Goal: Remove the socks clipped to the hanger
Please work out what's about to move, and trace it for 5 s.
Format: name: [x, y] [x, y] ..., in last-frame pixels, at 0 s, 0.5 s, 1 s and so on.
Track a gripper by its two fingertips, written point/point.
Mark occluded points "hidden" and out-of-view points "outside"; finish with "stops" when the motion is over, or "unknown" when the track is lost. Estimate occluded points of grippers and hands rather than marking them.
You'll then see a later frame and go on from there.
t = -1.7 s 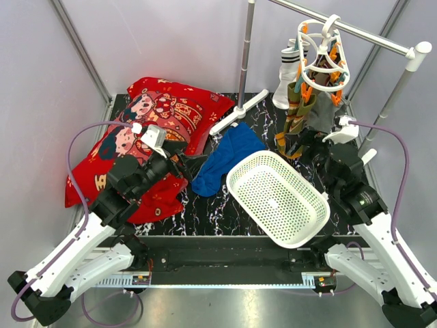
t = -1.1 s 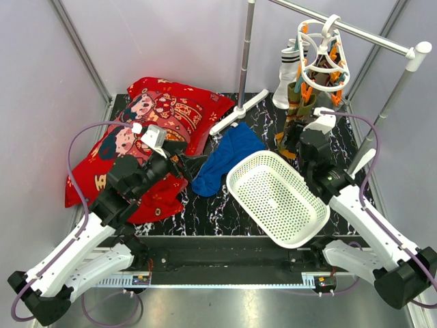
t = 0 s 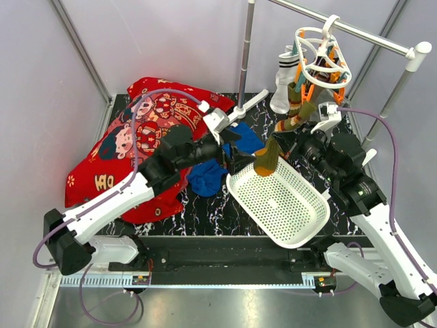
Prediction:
grey sock: [324, 118] [323, 118] [319, 120] [317, 121] [316, 122] [317, 121] [318, 121] [320, 121] [322, 121] [319, 121] [315, 121]
robot's left gripper: [242, 138]/[257, 157] [266, 149]/[272, 158] [271, 146]/[271, 146] [276, 151]/[276, 151] [277, 153]/[277, 153] [279, 157]/[279, 157] stops
robot's right gripper: [274, 134]/[274, 134] [278, 134]/[278, 134] [292, 124]/[306, 129] [304, 96]/[321, 103] [297, 95]/[318, 100] [287, 91]/[309, 93] [295, 89]/[310, 90] [303, 87]/[303, 87] [300, 89]/[316, 90] [293, 94]/[313, 94] [295, 90]/[303, 89]

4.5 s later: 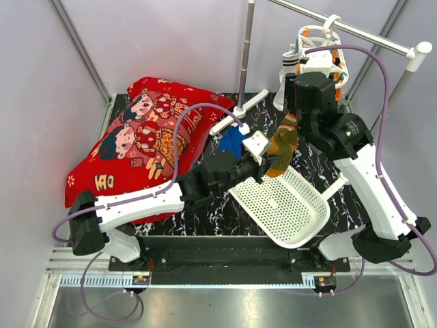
olive striped sock: [287, 138] [283, 140] [272, 168] [274, 198] [275, 204] stops
olive striped sock: [290, 118] [286, 116] [284, 118] [287, 122] [288, 121] [290, 122] [293, 124] [291, 127] [293, 132] stops
robot's left gripper: [279, 156]/[279, 156] [279, 157]/[279, 157] [279, 161]/[279, 161] [275, 179]/[290, 189] [271, 154]/[293, 167] [276, 130]/[295, 142] [290, 138]/[290, 138] [287, 137]/[287, 137] [291, 146]/[291, 146] stops
robot's right gripper: [293, 94]/[313, 94] [295, 90]/[303, 89] [298, 86]/[303, 86] [299, 89]/[304, 89] [302, 90]/[307, 90] [301, 92]/[305, 92] [301, 98]/[313, 99] [305, 102]/[326, 106] [300, 140]/[319, 142] [291, 157]/[313, 156] [287, 162]/[310, 156]

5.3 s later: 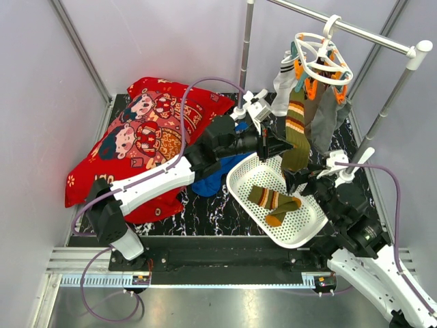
olive striped sock: [296, 133] [295, 135] [298, 135] [295, 136] [290, 133] [288, 131] [291, 134] [295, 140] [295, 142] [294, 143] [292, 143]
robot's left gripper: [293, 146]/[293, 146] [296, 144]/[296, 144] [283, 120]/[292, 133] [285, 79]/[294, 90] [275, 114]/[283, 123] [278, 130]/[283, 139] [278, 130]/[282, 140] [289, 83]/[291, 94] [297, 81]/[299, 85] [311, 81]/[310, 85] [311, 81]/[310, 83]
robot's right gripper: [284, 169]/[306, 164] [293, 165]/[293, 165] [294, 168]/[294, 168] [290, 173]/[290, 173] [280, 164]/[280, 164] [275, 160]/[275, 160] [281, 163]/[281, 163] [288, 171]/[288, 171] [284, 174]/[284, 174] [281, 175]/[281, 175] [279, 176]/[279, 176]

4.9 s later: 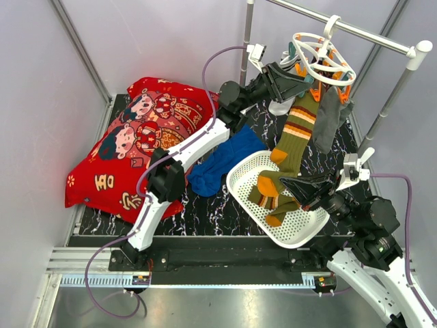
olive striped sock: [292, 143] [292, 143] [282, 182] [278, 199] [274, 188] [260, 192] stops
grey sock: [327, 120] [328, 120] [326, 122] [324, 122] [322, 121] [318, 120] [317, 119] [315, 119] [309, 119] [295, 124] [292, 120]
grey sock: [341, 111] [342, 111] [340, 112] [339, 112] [337, 112] [334, 111] [332, 111] [331, 111] [328, 111] stops
robot's left gripper: [311, 81]/[311, 83] [311, 79]/[310, 80] [311, 78]/[310, 78] [305, 83]/[306, 83] [282, 88]/[287, 86] [240, 102]/[255, 101] [204, 126]/[224, 134] [198, 140]/[218, 151] [208, 139]/[226, 151] [261, 127]/[278, 144] [278, 133]/[285, 141]
robot's right gripper: [280, 176]/[280, 176] [278, 177]/[278, 177] [278, 177]/[278, 177] [277, 182]/[277, 182] [273, 191]/[279, 192] [284, 161]/[300, 164] [304, 122]/[323, 125] [316, 124]/[334, 127] [307, 126]/[307, 126] [291, 123]/[291, 123] [287, 121]/[287, 121]

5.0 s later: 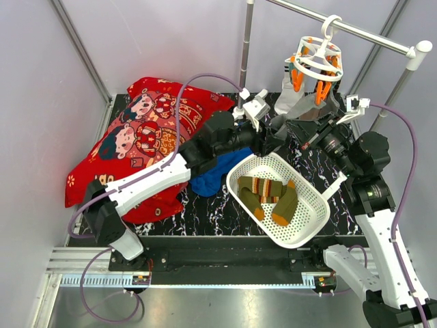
grey sock: [292, 120] [290, 121] [288, 122] [285, 122] [284, 125] [285, 130] [284, 130] [282, 129] [280, 128] [278, 138] [270, 158]
grey sock: [326, 111] [323, 113] [320, 116] [317, 118] [316, 118] [315, 118] [315, 118] [312, 118] [311, 118] [308, 119] [307, 120]
robot's left gripper: [278, 133]/[285, 141] [282, 137]/[282, 137] [279, 137]/[279, 137] [278, 136]/[278, 136] [279, 138]/[279, 138] [281, 144]/[281, 144] [282, 144]/[282, 144] [281, 142]/[281, 142] [277, 139]/[277, 139] [277, 142]/[277, 142] [279, 155]/[279, 155]
robot's right gripper: [287, 121]/[287, 121] [291, 121]/[301, 122] [317, 98]/[334, 104] [313, 96]/[332, 102] [308, 91]/[328, 93] [306, 91]/[327, 92] [304, 90]/[323, 90] [302, 89]/[315, 89] [299, 89]/[314, 88] [305, 86]/[309, 86] [305, 87]/[308, 87]

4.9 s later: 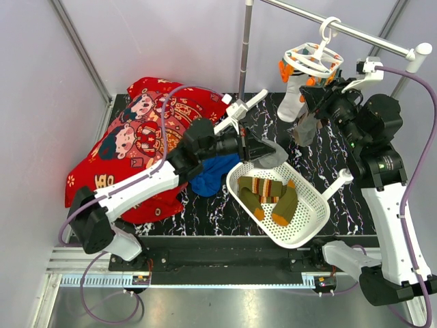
grey sock: [270, 155] [268, 166] [266, 177] [269, 189] [271, 195] stops
grey sock: [307, 120] [308, 121] [308, 122] [308, 123] [308, 123] [308, 123] [305, 126] [304, 126] [303, 128] [304, 132] [305, 131]
robot's left gripper: [276, 150]/[276, 150] [280, 172]/[291, 179] [277, 156]/[295, 165] [263, 165]/[286, 174] [276, 145]/[298, 158] [305, 131]/[311, 135] [301, 139]/[301, 139] [300, 135]/[300, 135] [302, 139]/[302, 139] [304, 143]/[304, 143] [306, 143]/[306, 143]
robot's right gripper: [305, 87]/[308, 87] [302, 86]/[305, 87] [301, 84]/[304, 85] [303, 84]/[306, 84] [302, 84]/[305, 85] [301, 86]/[303, 87] [302, 91]/[309, 95] [329, 87]/[344, 92] [322, 90]/[337, 94] [314, 88]/[328, 92] [310, 88]/[324, 91]

